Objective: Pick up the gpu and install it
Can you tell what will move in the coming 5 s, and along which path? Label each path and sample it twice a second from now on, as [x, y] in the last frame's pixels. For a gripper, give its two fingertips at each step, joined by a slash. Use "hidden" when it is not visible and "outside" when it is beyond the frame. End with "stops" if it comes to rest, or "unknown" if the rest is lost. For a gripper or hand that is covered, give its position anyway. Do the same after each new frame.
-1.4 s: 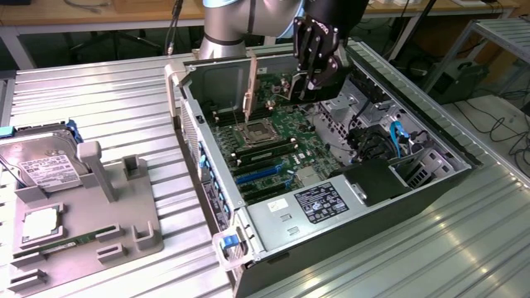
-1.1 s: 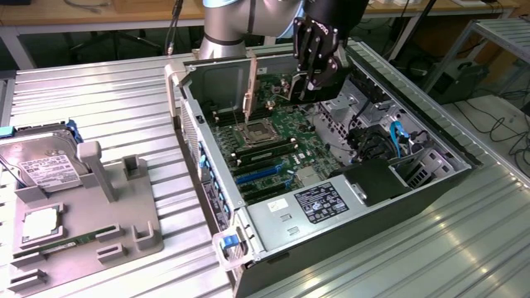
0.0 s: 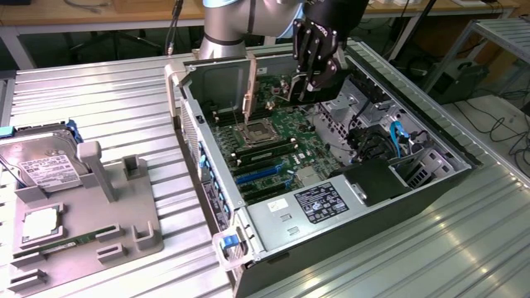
green graphics card: [294, 88] [293, 88] [293, 89] [293, 89] [293, 90] [293, 91] [292, 91] [291, 92] [290, 94] stops
gripper: [301, 91]/[306, 99] [301, 92]/[305, 99] [300, 92]/[305, 99] [300, 92]/[305, 100] [299, 93]/[305, 100] [299, 94]/[304, 101] [299, 95]/[304, 102] [298, 96]/[303, 103] [297, 96]/[302, 104] [295, 97]/[299, 105] [293, 99]/[297, 106]

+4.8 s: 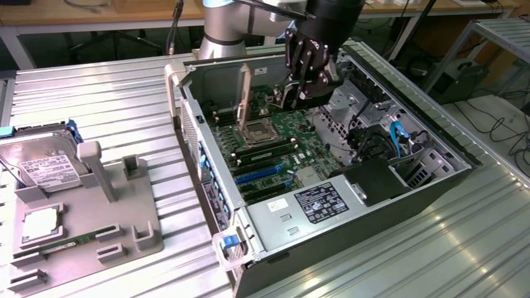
green graphics card: [287, 96] [286, 97] [285, 99] [284, 100] [283, 102] [283, 104] [282, 105] [282, 107] [282, 109] stops
gripper: [293, 98]/[298, 105] [292, 99]/[296, 107] [290, 100]/[295, 108] [290, 102]/[294, 109] [289, 104]/[294, 111] [289, 105]/[293, 112] [289, 106]/[293, 113] [288, 108]/[293, 115] [288, 110]/[293, 117] stops

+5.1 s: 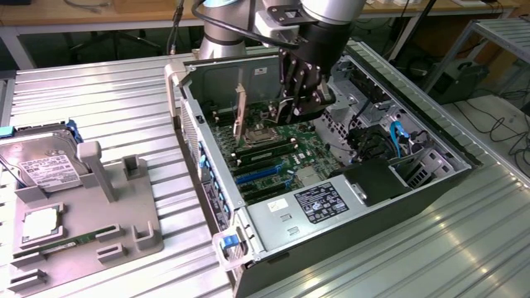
green graphics card: [281, 113] [280, 114] [280, 116] [279, 117] [279, 118] [279, 120] [278, 126] [275, 131] [271, 137] [268, 141] [266, 146]
gripper: [288, 113]/[293, 120] [288, 114]/[292, 122] [287, 116]/[292, 123] [287, 117]/[291, 124] [286, 117]/[291, 125] [286, 119]/[290, 127] [286, 126]/[290, 133] [284, 130]/[288, 138] [279, 135]/[282, 143] [275, 139]/[280, 147] [275, 141]/[279, 148]

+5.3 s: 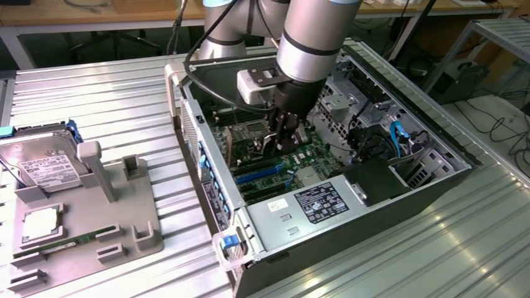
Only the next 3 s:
green graphics card: [264, 148] [263, 152] [261, 155] [260, 158] [261, 161] stops
gripper: [273, 144]/[277, 151] [272, 147]/[276, 155] [270, 151]/[274, 158] [269, 153]/[273, 161] [269, 157]/[273, 164] stops

